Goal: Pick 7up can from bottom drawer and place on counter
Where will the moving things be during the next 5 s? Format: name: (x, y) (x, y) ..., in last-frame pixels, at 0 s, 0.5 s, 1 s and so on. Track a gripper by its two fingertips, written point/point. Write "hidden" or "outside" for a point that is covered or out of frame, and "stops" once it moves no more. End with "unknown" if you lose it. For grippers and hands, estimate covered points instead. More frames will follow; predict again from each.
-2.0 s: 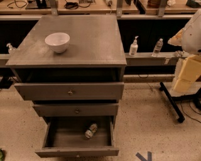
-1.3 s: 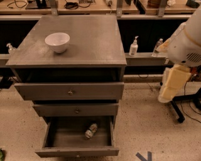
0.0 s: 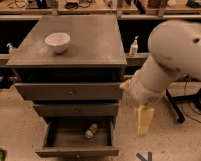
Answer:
robot gripper: (120, 87)/(141, 135) (102, 126)/(137, 160) (98, 128)/(135, 160) (89, 126)/(126, 158) (83, 124)/(120, 153) (81, 121)/(116, 150) (75, 120)/(107, 145) (74, 118)/(105, 141) (71, 119)/(99, 139) (68, 121)/(92, 139) (66, 124)/(90, 141)

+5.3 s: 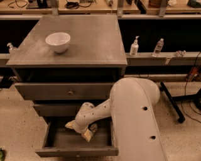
robot gripper: (65, 126)/(89, 142) (71, 127)/(93, 142) (76, 128)/(97, 143) (79, 127)/(99, 143) (82, 126)/(101, 142) (83, 125)/(101, 140) (84, 125)/(99, 138) (86, 127)/(96, 135) (88, 128)/(95, 134) (89, 129)/(96, 134) (91, 130)/(97, 134)

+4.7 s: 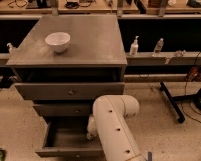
silver and green 7up can: (93, 132) (94, 133) (95, 136) (95, 136) (94, 136) (95, 135) (97, 133) (97, 131) (97, 123) (96, 114) (98, 101)
robot gripper: (89, 129)/(96, 134) (91, 131)/(97, 134) (92, 134)/(95, 136) (93, 135)/(94, 136) (93, 137)/(93, 136) (94, 137)/(92, 135) (96, 136)/(94, 132) (96, 133)/(95, 130) (98, 126)/(96, 122) (98, 118)/(96, 114) (100, 105)/(98, 101)

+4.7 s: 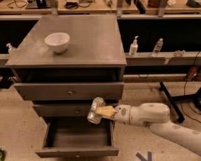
silver and green 7up can: (96, 110) (99, 96) (101, 81) (103, 66) (102, 55) (100, 48) (97, 48) (97, 49) (97, 50) (96, 50) (92, 49)
robot gripper: (98, 114)/(96, 111) (101, 100)/(99, 96) (103, 86)/(100, 80) (105, 71)/(103, 63) (106, 60)/(102, 51) (105, 54)/(98, 44) (102, 53)/(94, 42) (102, 54)/(95, 44) (104, 55)/(95, 44) (105, 56)/(94, 41) (108, 56)/(90, 32)

